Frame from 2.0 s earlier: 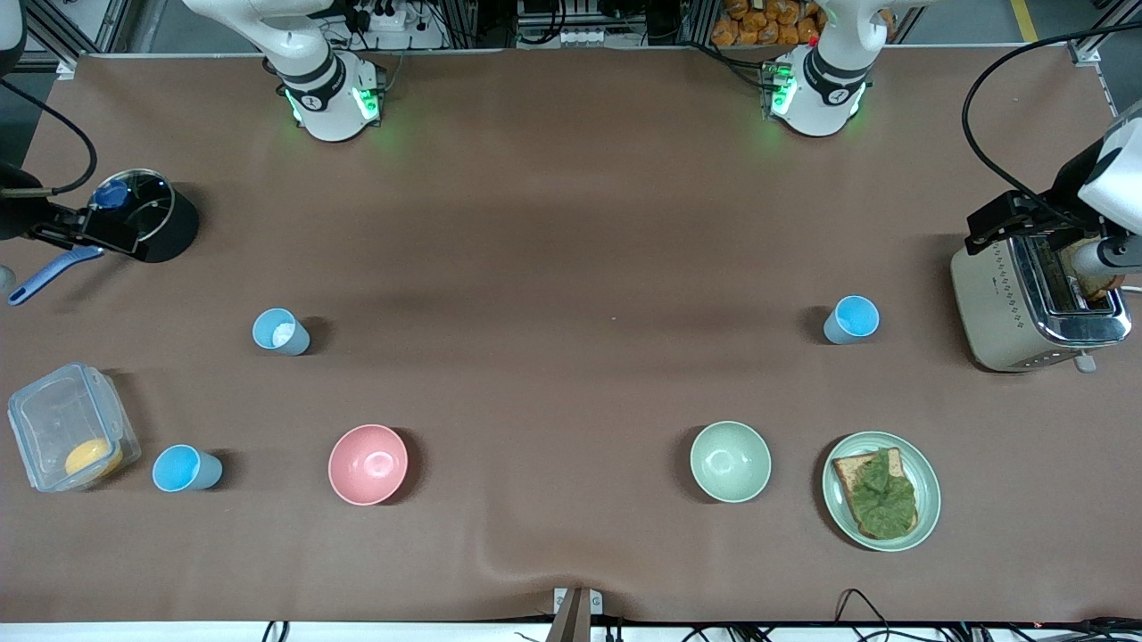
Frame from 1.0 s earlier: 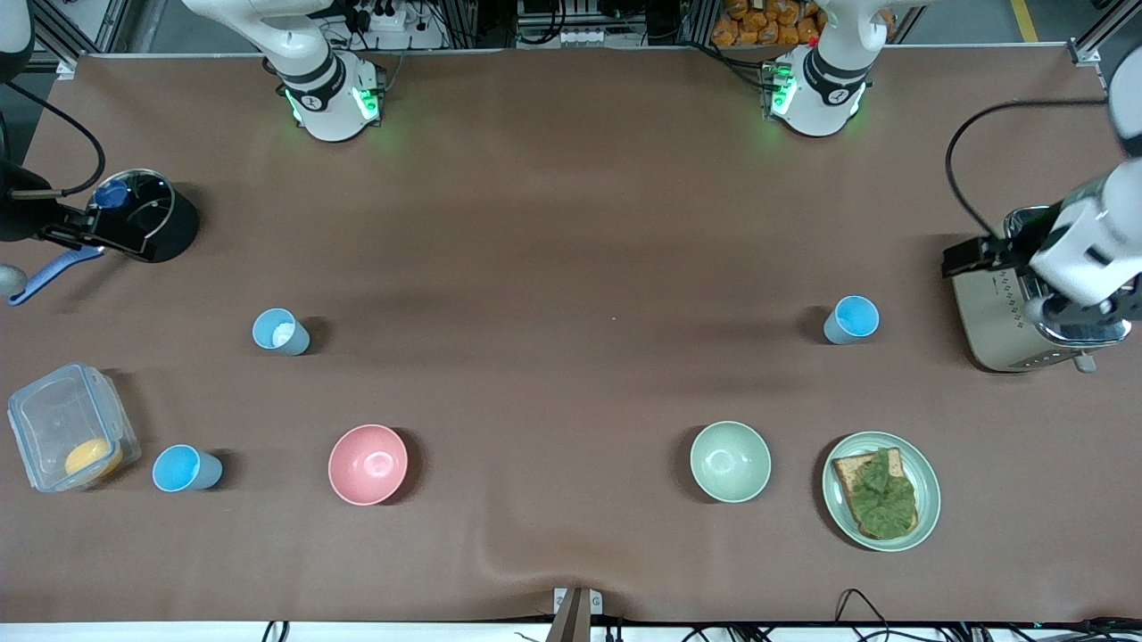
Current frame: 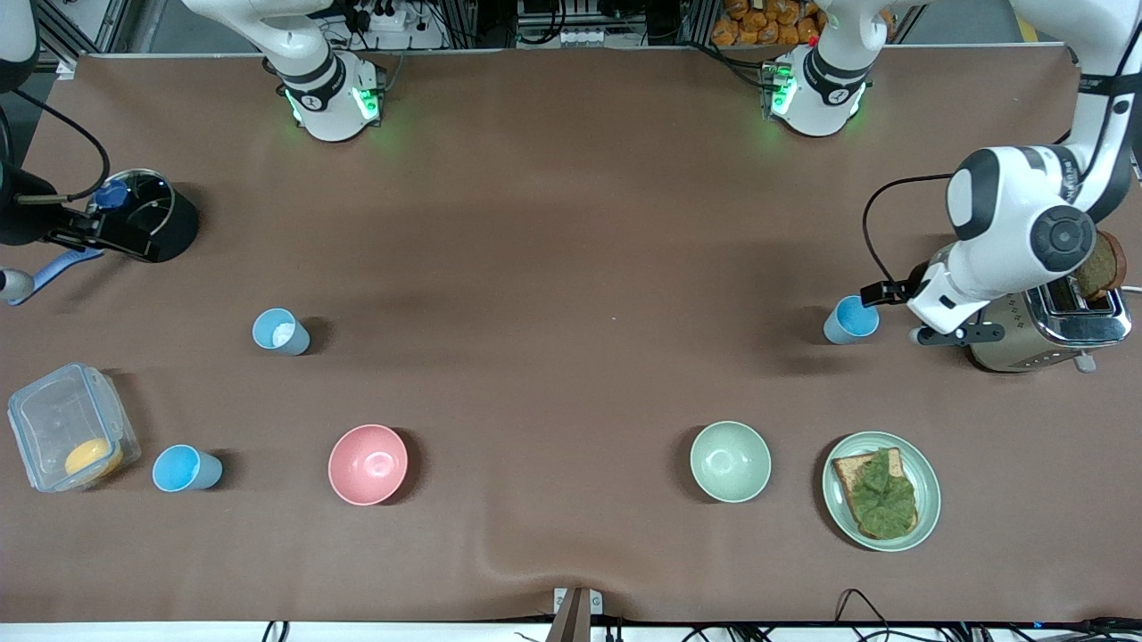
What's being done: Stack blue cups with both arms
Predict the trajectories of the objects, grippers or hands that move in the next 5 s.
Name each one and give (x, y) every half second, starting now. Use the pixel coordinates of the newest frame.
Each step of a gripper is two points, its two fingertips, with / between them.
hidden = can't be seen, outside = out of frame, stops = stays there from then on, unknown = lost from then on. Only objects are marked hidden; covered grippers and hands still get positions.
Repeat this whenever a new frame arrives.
pale blue cup: (280, 332) (280, 332) (280, 332) (280, 332) (280, 332) (285, 333) (343, 338) (462, 327) (521, 318) (556, 312) (591, 305)
bright blue cup: (851, 319) (851, 319) (858, 325) (865, 330) (870, 336) (874, 340) (868, 342) (856, 344) (834, 343) (808, 341) (783, 339)
robot's left gripper: (867, 303)/(917, 300) (856, 313)/(902, 308) (854, 318)/(876, 316) (875, 330)/(877, 330) (891, 338)/(892, 338) (897, 341)/(898, 341) (890, 343)/(891, 343) (877, 345)/(879, 345) (863, 344)/(865, 344) (836, 340)/(838, 340) (804, 341)/(806, 340)
robot's right gripper: (89, 245)/(155, 255) (128, 280)/(191, 287) (174, 322)/(228, 329) (211, 335)/(259, 338) (233, 335)/(268, 337) (265, 331)/(267, 331) (319, 335)/(320, 335) (442, 320)/(443, 320) (542, 307)/(543, 307) (575, 299)/(576, 299) (569, 297)/(590, 299)

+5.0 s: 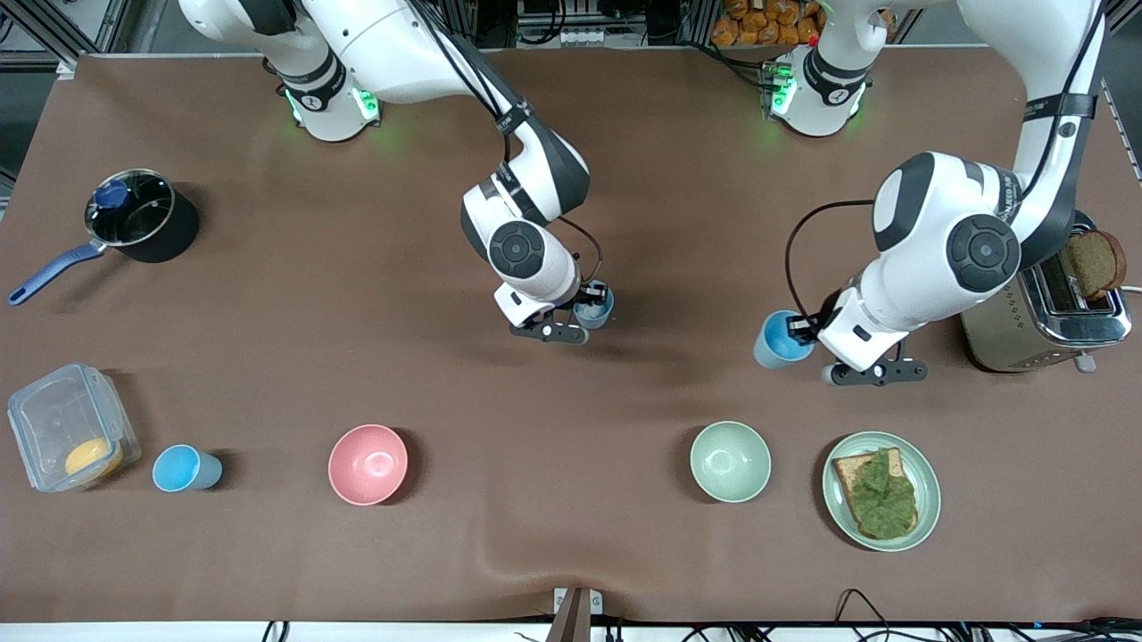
bright blue cup: (782, 339) (715, 321) (657, 319) (624, 308) (591, 297) stops
robot's left gripper: (802, 340)/(804, 340) (733, 322)/(735, 321) (678, 319)/(680, 319) (620, 298)/(622, 298) (606, 290)/(607, 290) (606, 288)/(607, 287) (601, 292)/(610, 288) (669, 336)/(718, 312) (855, 325)/(919, 307) (959, 277)/(1032, 270) (983, 253)/(1057, 246)
robot's right gripper: (569, 297)/(592, 300) (522, 301)/(572, 310) (366, 316)/(421, 325) (213, 322)/(272, 326) (98, 278)/(161, 284) (66, 229)/(136, 233) (65, 226)/(136, 230) (66, 227)/(136, 235) stops

